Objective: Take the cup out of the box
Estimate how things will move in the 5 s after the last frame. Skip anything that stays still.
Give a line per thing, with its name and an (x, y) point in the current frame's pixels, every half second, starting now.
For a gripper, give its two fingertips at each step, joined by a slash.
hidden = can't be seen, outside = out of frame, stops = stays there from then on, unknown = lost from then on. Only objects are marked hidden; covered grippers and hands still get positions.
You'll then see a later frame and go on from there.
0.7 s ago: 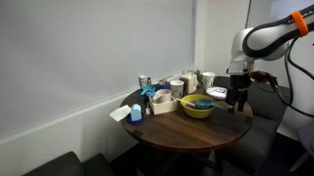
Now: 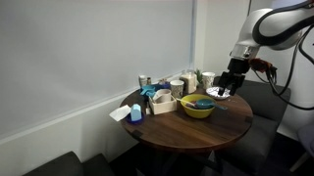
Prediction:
beige measuring cup: (163, 99) (163, 99) (163, 99) (163, 99) (163, 99) (163, 99) (163, 99) (161, 95) (156, 83) (154, 92) (157, 97)
gripper: (231, 96)/(220, 96) (222, 73)/(210, 74) (221, 73)/(209, 74) (202, 77)/(190, 79) (183, 80)/(170, 81) (175, 87)/(163, 88) (175, 93)/(169, 94) (169, 92)/(168, 92) (162, 75)/(162, 75) (162, 87)/(161, 87) (165, 92)/(164, 92)

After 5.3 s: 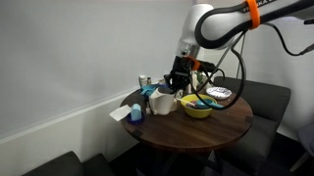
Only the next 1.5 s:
beige measuring cup: (162, 101) (182, 100) (181, 109) (181, 117)
gripper: (173, 97)/(172, 97) (193, 95)/(192, 95) (189, 103)/(188, 103) (190, 109)/(188, 109)

